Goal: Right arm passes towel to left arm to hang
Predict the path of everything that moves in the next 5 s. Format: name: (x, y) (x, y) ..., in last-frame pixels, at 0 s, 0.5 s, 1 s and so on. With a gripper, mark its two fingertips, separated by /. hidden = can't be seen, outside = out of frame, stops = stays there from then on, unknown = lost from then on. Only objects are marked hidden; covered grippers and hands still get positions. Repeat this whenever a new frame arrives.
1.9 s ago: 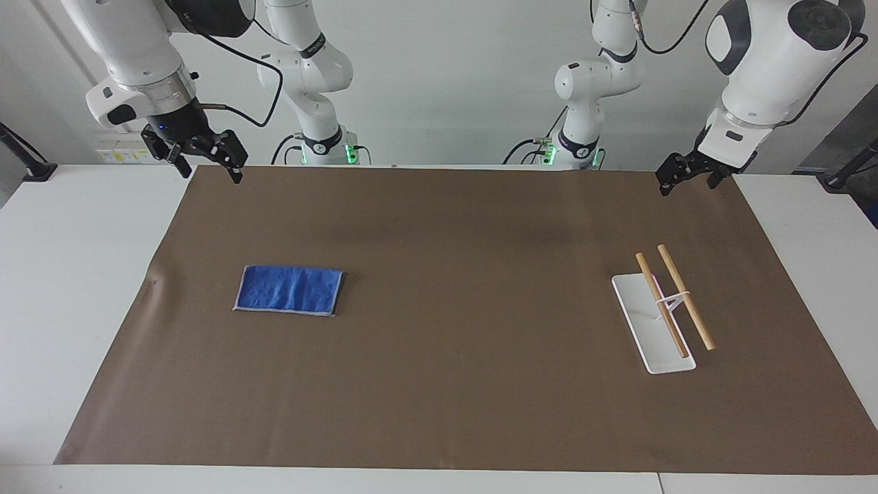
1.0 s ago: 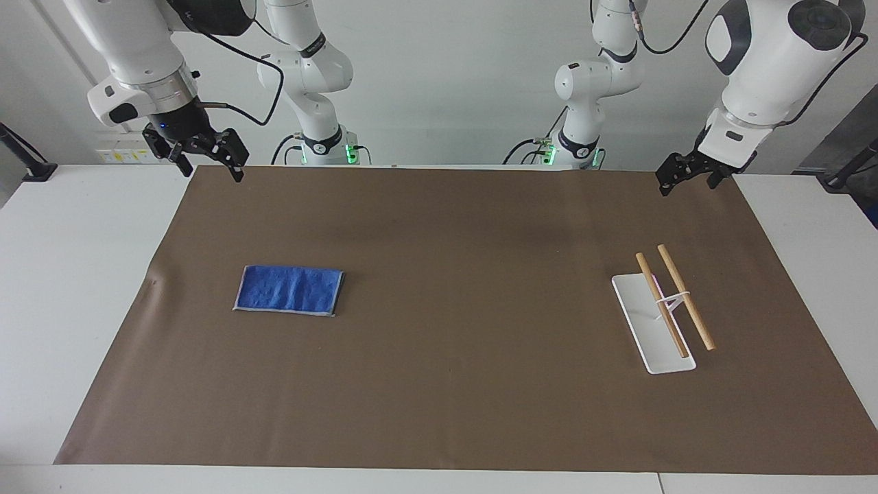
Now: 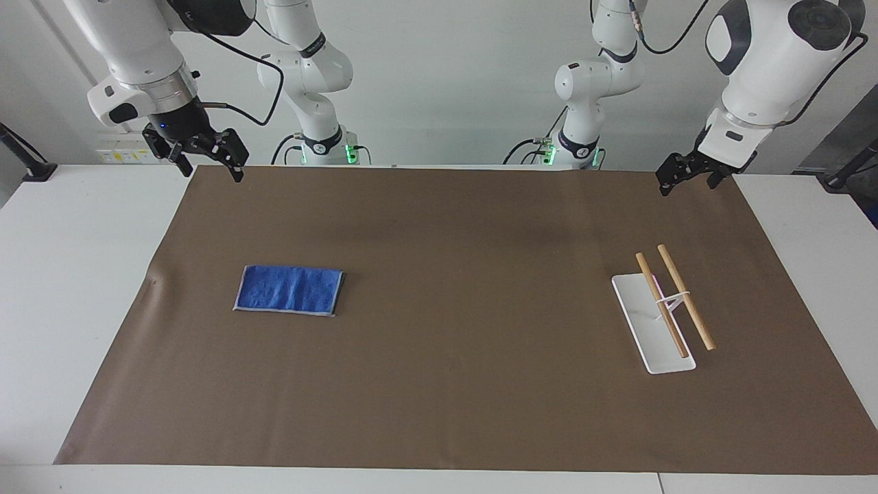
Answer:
blue towel: (288, 290) (288, 290) (288, 290) (288, 290) (288, 290) (288, 290) (290, 290) (302, 294) (319, 294) (346, 284) (386, 273)
robot's right gripper: (191, 174)/(238, 178) (190, 182)/(238, 187) (218, 232)/(261, 235) (243, 269)/(281, 272) (254, 282)/(291, 283) (262, 289)/(298, 289) (267, 291)/(295, 290) (287, 292)/(289, 292) (305, 282)/(306, 282) (347, 273)/(348, 273) (389, 262)/(390, 262)

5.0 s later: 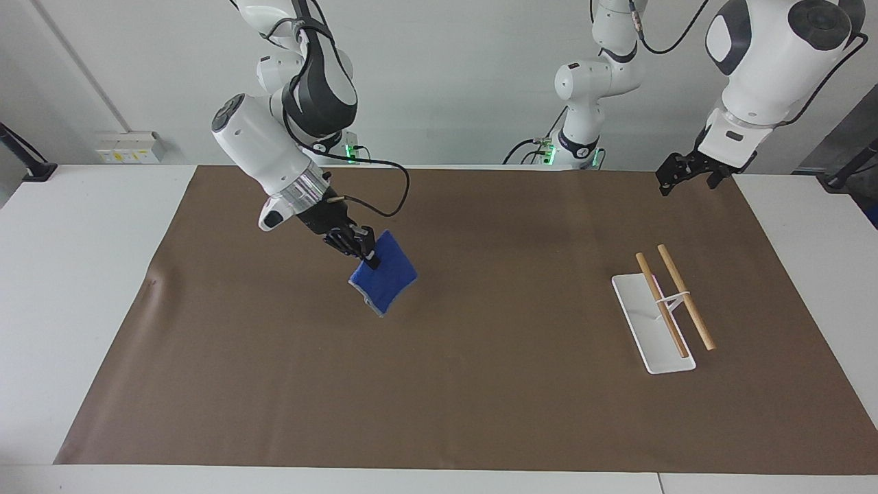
blue towel: (384, 273) (449, 255) (488, 243) (517, 235) (537, 232) (537, 232) (536, 232) (535, 232) (539, 233) (544, 249) (556, 257)
robot's left gripper: (666, 192)/(710, 185) (665, 192)/(708, 185) (653, 213)/(681, 198) (624, 225)/(637, 206) (580, 231)/(587, 210) (576, 241)/(578, 222) (578, 250)/(577, 234) (573, 250)/(572, 238) (568, 245)/(568, 245) (569, 245)/(569, 245) (580, 248)/(580, 248)
robot's right gripper: (387, 263)/(388, 263) (434, 251)/(434, 252) (471, 239)/(471, 240) (497, 233)/(497, 234) (516, 230)/(516, 231) (518, 231)/(518, 232) (519, 231)/(518, 232) (519, 231)/(518, 232) (519, 231)/(518, 232) (518, 230)/(517, 235) (484, 243)/(494, 250)

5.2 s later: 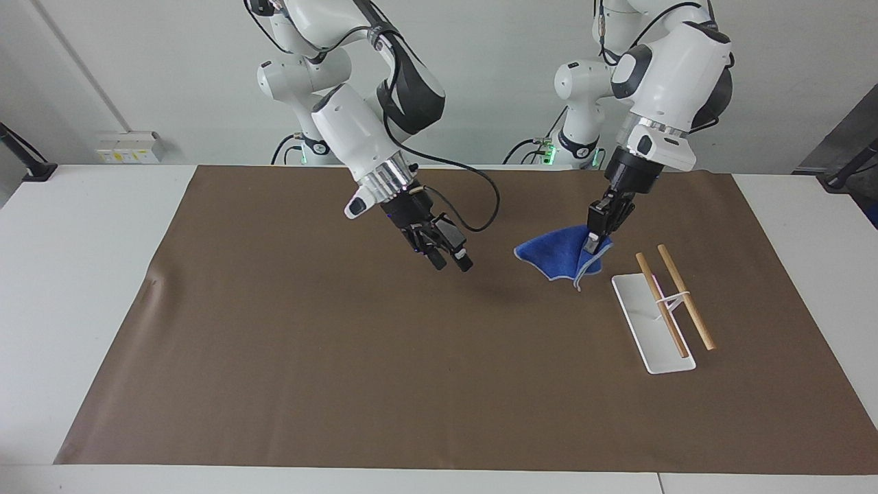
blue towel: (565, 255) (581, 272) (609, 292) (630, 305) (638, 300) (652, 306) (642, 304) (631, 301) (642, 298) (651, 297) (664, 295)
robot's left gripper: (591, 251)/(591, 251) (616, 274)/(616, 274) (627, 290)/(628, 290) (657, 300)/(658, 300) (671, 304)/(672, 304) (676, 305)/(678, 305) (634, 294)/(635, 294) (651, 294)/(652, 295) (654, 295)/(656, 295) (677, 296)/(678, 296) (697, 295)/(698, 295)
robot's right gripper: (456, 261)/(476, 264) (373, 288)/(411, 288) (302, 275)/(345, 280) (222, 227)/(268, 232) (167, 177)/(215, 181) (179, 177)/(226, 181) stops

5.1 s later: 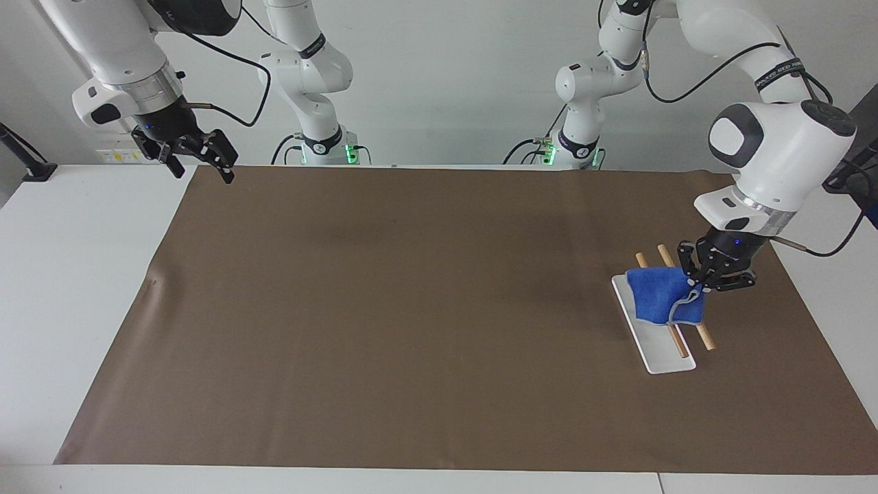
blue towel: (665, 295) (677, 294) (684, 291) (679, 291) (676, 292) (676, 293) (677, 294) (678, 294) (675, 295) (669, 298) (668, 298)
robot's left gripper: (698, 295)/(699, 295) (722, 292)/(723, 293) (725, 289)/(726, 290) (714, 285)/(715, 286) (700, 287)/(701, 287) (695, 288)/(696, 289) (702, 288)/(703, 288) (706, 287)/(708, 288) (695, 282)/(719, 292) (691, 282)/(716, 292) (686, 284)/(711, 288)

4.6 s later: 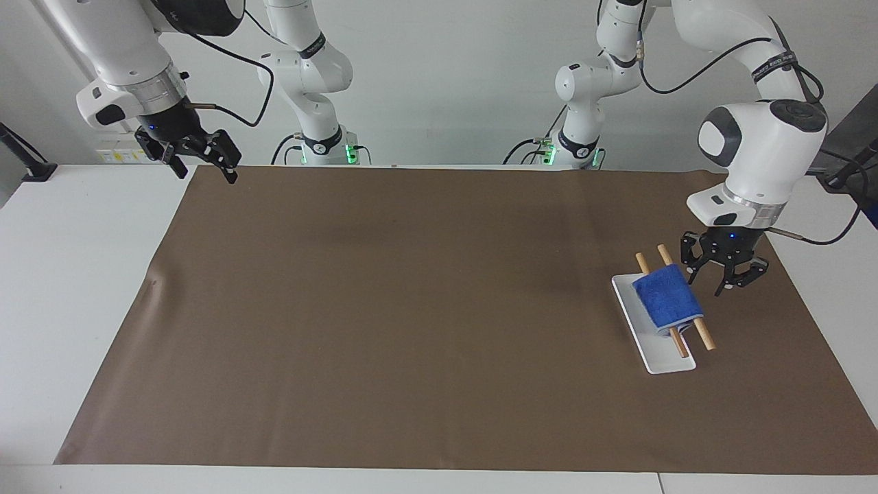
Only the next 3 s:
robot's left gripper: (691, 282)/(716, 292) (683, 283)/(707, 286) (688, 257)/(713, 258) (689, 232)/(714, 233) (685, 211)/(719, 212) (681, 188)/(731, 189) (684, 189)/(734, 188)

